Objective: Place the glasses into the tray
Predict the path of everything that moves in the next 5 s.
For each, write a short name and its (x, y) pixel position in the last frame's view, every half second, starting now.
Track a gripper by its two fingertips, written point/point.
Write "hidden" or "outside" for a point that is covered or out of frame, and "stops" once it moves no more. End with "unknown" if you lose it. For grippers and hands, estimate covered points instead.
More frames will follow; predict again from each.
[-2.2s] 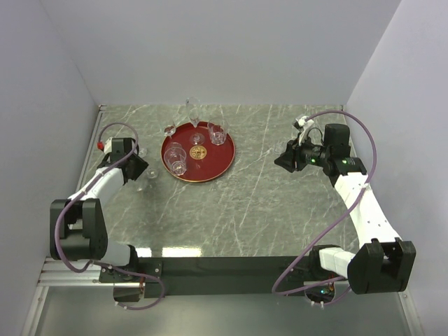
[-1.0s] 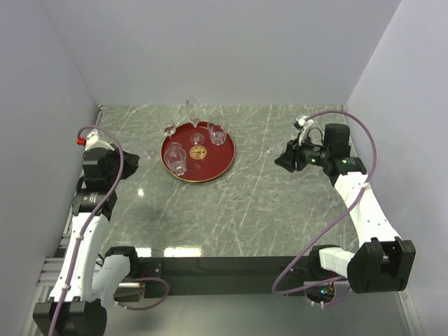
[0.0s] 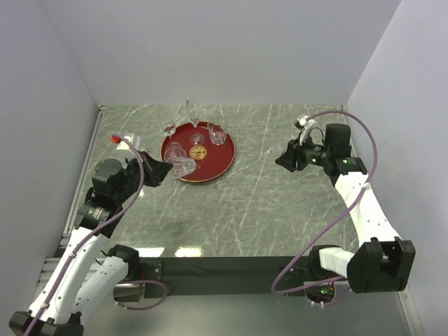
small clear glass: (183, 167) (199, 176) (210, 175) (219, 171) (223, 160) (227, 151) (226, 151) stops
robot's left gripper: (171, 164)/(172, 164) (190, 172)/(190, 172) (207, 172)/(208, 172) (216, 168)/(216, 168) (223, 157)/(223, 157) (219, 147)/(220, 147) (218, 147)/(219, 147) (218, 146)/(220, 147) (214, 145)/(226, 147) (209, 139)/(227, 143) (178, 152)/(201, 157)
robot's right gripper: (276, 160)/(281, 156) (276, 160)/(282, 155) (276, 160)/(282, 155) (276, 160)/(282, 155) (279, 159)/(285, 155) (279, 159)/(285, 155) (279, 159)/(285, 155) (279, 159)/(285, 155) (279, 159)/(285, 155) (282, 159)/(288, 154) (285, 158)/(292, 154)

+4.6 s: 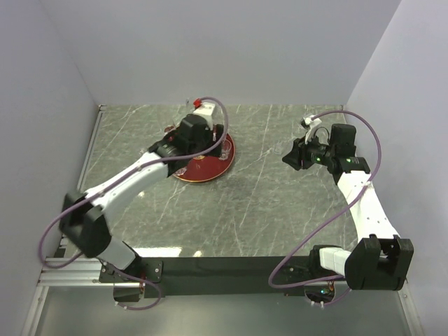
small clear glass: hidden hidden hidden (293, 157) (293, 157) (293, 157) (283, 164) (251, 163) (210, 156) (203, 149) (201, 147)
robot's left gripper: (203, 141)/(222, 146) (167, 155)/(192, 160) (150, 163)/(176, 167) (145, 163)/(172, 167) (143, 163)/(170, 166) (142, 163)/(169, 165) (141, 163)/(168, 165) (135, 163)/(162, 163) (126, 163)/(154, 161) stops
robot's right gripper: (283, 158)/(289, 154) (286, 158)/(293, 154) (290, 159)/(296, 155) (288, 153)/(295, 150) (285, 159)/(292, 155) (289, 156)/(289, 156) (286, 161)/(286, 161) (242, 164)/(242, 164) (209, 160)/(209, 160) (204, 156)/(204, 156) (202, 152)/(202, 151)

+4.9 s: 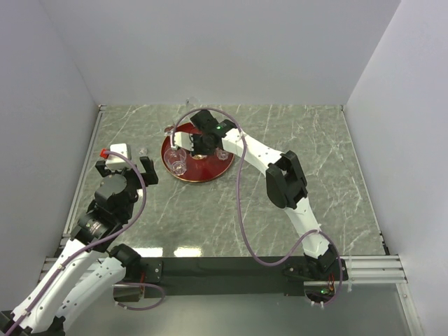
robot's left gripper: (124, 163)/(152, 160) (124, 163)/(151, 160) (122, 163)/(150, 159) (124, 161)/(151, 156) (124, 158)/(147, 147) (117, 165)/(132, 148) (118, 174)/(130, 155) (117, 176)/(128, 156) stops
robot's right gripper: (202, 152)/(202, 151) (201, 153)/(201, 147) (207, 147)/(208, 139) (248, 156)/(250, 148) (267, 176)/(270, 169) (269, 176)/(273, 168) stops

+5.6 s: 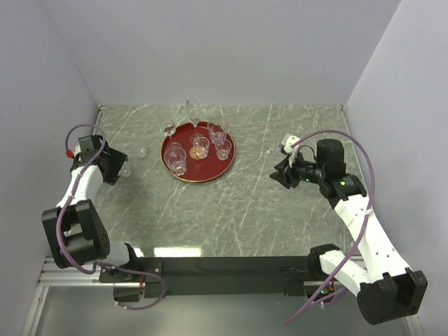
small clear glass: (126, 170) (126, 170) (126, 170) (128, 170) (133, 166) (143, 161) (158, 161) (171, 164) (179, 168) (184, 172) (190, 174)
robot's left gripper: (118, 176)/(126, 160) (118, 175)/(122, 166) (119, 174)/(121, 171) (118, 172)/(119, 172) (123, 169)/(123, 169) (132, 164)/(132, 163) (148, 165)/(149, 165) (162, 167)/(162, 167) (168, 169)/(169, 169) (174, 172)/(175, 172) (181, 175)/(182, 175)

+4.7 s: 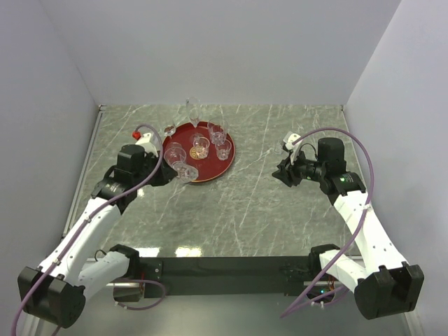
small clear glass: (186, 173) (192, 175) (197, 177) (203, 178) (206, 177) (209, 171) (213, 164) (214, 158) stops
robot's left gripper: (176, 173)/(177, 173) (184, 175)/(184, 175) (190, 177)/(191, 177) (195, 177)/(195, 178) (199, 173)/(199, 173) (201, 168)/(201, 169) (205, 161)/(205, 161) (205, 157)/(206, 157) (208, 158)/(210, 159) (204, 156)/(216, 158) (196, 146)/(214, 149)

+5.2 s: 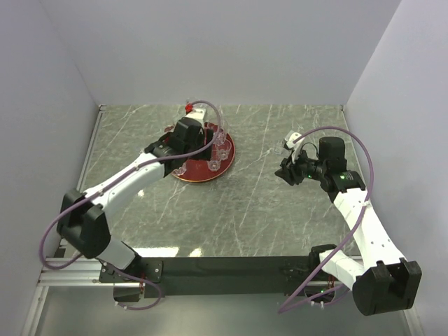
small clear glass: (279, 148) (279, 148) (279, 148) (279, 148) (279, 148) (279, 148) (279, 148) (279, 148) (279, 148) (278, 149) (267, 155)
robot's left gripper: (192, 148)/(210, 151) (166, 152)/(190, 155) (145, 160)/(172, 163) (141, 161)/(168, 163) (138, 160)/(165, 161) (136, 160)/(164, 160) (136, 160)/(163, 160) stops
robot's right gripper: (275, 172)/(280, 166) (277, 172)/(282, 165) (280, 172)/(285, 166) (283, 168)/(288, 161) (285, 157)/(291, 151) (284, 151)/(289, 144) (277, 147)/(282, 141) (272, 147)/(277, 141) (274, 148)/(275, 146) (275, 149)/(275, 149) (263, 154)/(263, 154)

